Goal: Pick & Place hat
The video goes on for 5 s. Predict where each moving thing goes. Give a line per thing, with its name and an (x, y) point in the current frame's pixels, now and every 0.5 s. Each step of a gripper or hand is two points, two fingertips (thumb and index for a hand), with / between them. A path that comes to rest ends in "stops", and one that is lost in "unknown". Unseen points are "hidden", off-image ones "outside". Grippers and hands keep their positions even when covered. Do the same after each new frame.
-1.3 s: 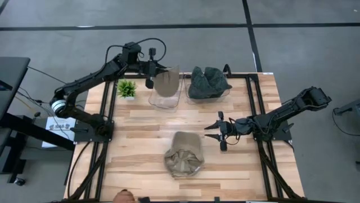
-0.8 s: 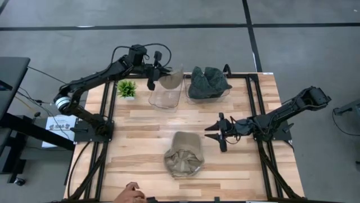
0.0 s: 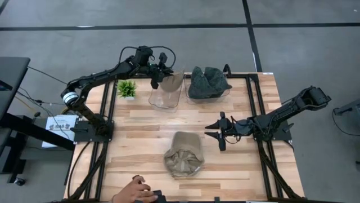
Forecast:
human hand: (135, 178)/(145, 181) (135, 178)/(144, 179) (135, 177)/(144, 177) (136, 176)/(143, 175) (136, 177)/(145, 176) (137, 177)/(147, 177) (136, 177)/(146, 176) (132, 177)/(139, 176) (123, 179)/(133, 178) outside outside
robot's left gripper: (174, 74)/(173, 75) (174, 73)/(174, 74) (174, 72)/(174, 74) (173, 77)/(172, 78) (173, 77)/(173, 78) (174, 76)/(173, 77) (174, 76)/(173, 77) (174, 73)/(172, 76) (171, 65)/(169, 69) (164, 57)/(165, 64) (163, 98)/(163, 105)
robot's right gripper: (204, 133)/(205, 128) (204, 133)/(205, 128) (204, 133)/(205, 128) (204, 133)/(205, 128) (204, 129)/(205, 125) (208, 122)/(209, 118) (208, 122)/(209, 118) (208, 122)/(209, 118) (208, 122)/(209, 118) (208, 122)/(209, 118) (207, 128)/(207, 124)

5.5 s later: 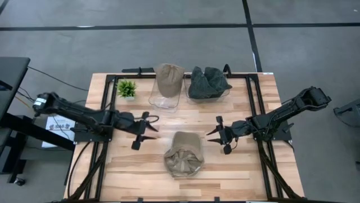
tan baseball cap: (184, 155) (184, 155) (184, 155) (184, 155) (184, 155) (184, 155) (187, 150) (192, 143) (182, 147) (173, 139) (172, 135)
robot's left gripper: (158, 132)/(156, 138) (156, 144)/(153, 150) (165, 137)/(162, 141) (169, 141)/(166, 144) (175, 141)/(172, 144) (174, 145)/(171, 148) (173, 146)/(173, 147) (178, 140)/(178, 140) (168, 141)/(168, 142) (161, 131)/(160, 131) (158, 139)/(158, 140)

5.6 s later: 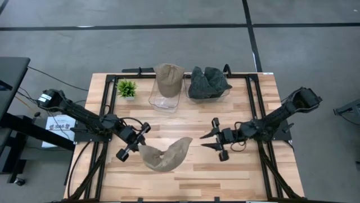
tan baseball cap: (165, 156) (163, 158) (163, 158) (164, 156) (166, 154) (167, 154) (165, 150) (164, 147) (164, 142) (168, 133) (171, 127)
robot's left gripper: (150, 153)/(149, 153) (148, 154)/(148, 154) (148, 154)/(147, 155) (148, 153)/(148, 153) (151, 147)/(151, 148) (152, 147)/(151, 147) (153, 145)/(151, 149) (158, 139)/(155, 144) (156, 143)/(152, 148) (157, 134)/(155, 138) (149, 126)/(146, 131)
robot's right gripper: (202, 145)/(201, 139) (184, 147)/(183, 141) (187, 155)/(184, 150) (186, 155)/(183, 149) (185, 153)/(183, 148) (183, 150)/(183, 149) (183, 149)/(183, 149) (183, 147)/(183, 147) (183, 148)/(183, 148) (184, 145)/(184, 145) (191, 138)/(191, 138)

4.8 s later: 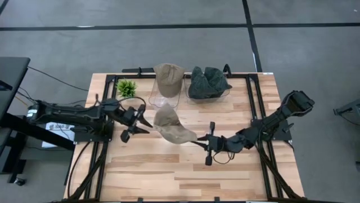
tan baseball cap: (172, 126) (170, 128) (169, 129) (169, 129) (169, 129) (170, 130) (170, 134) (167, 139) (170, 128) (168, 110) (166, 93)
robot's left gripper: (153, 128)/(150, 133) (150, 127)/(148, 133) (155, 128)/(154, 134) (155, 132)/(153, 137) (155, 133)/(153, 138) (157, 135)/(157, 136) (157, 135)/(157, 136) (157, 135)/(157, 135) (160, 125)/(160, 125) (161, 99)/(161, 99) (159, 79)/(159, 79)

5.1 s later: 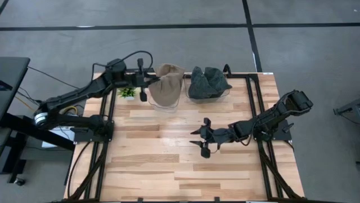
human hand: outside outside (116, 201)/(120, 200) (123, 200)/(129, 198) (122, 199)/(128, 197) (119, 200)/(125, 197) outside outside outside outside outside
robot's left gripper: (161, 79)/(161, 80) (164, 78)/(164, 78) (163, 77)/(163, 77) (166, 81)/(166, 82) (167, 81)/(167, 84) (164, 74)/(164, 79) (160, 69)/(161, 75) (146, 80)/(147, 85) (136, 101)/(137, 105) (137, 111)/(136, 116) (139, 114)/(138, 119)
robot's right gripper: (190, 141)/(191, 134) (190, 140)/(191, 133) (190, 140)/(191, 133) (191, 143)/(191, 136) (191, 143)/(192, 136) (191, 143)/(192, 136) (191, 143)/(192, 136) (192, 142)/(192, 135) (196, 133)/(198, 125) (217, 125)/(218, 118) (225, 120)/(225, 114)

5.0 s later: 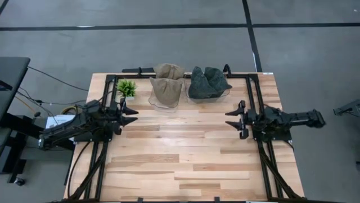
robot's left gripper: (139, 114)/(138, 119) (139, 110)/(139, 115) (141, 111)/(142, 116) (143, 113)/(143, 117) (143, 125)/(141, 130) (135, 133)/(132, 138) (134, 137)/(130, 143) (136, 138)/(132, 144) stops

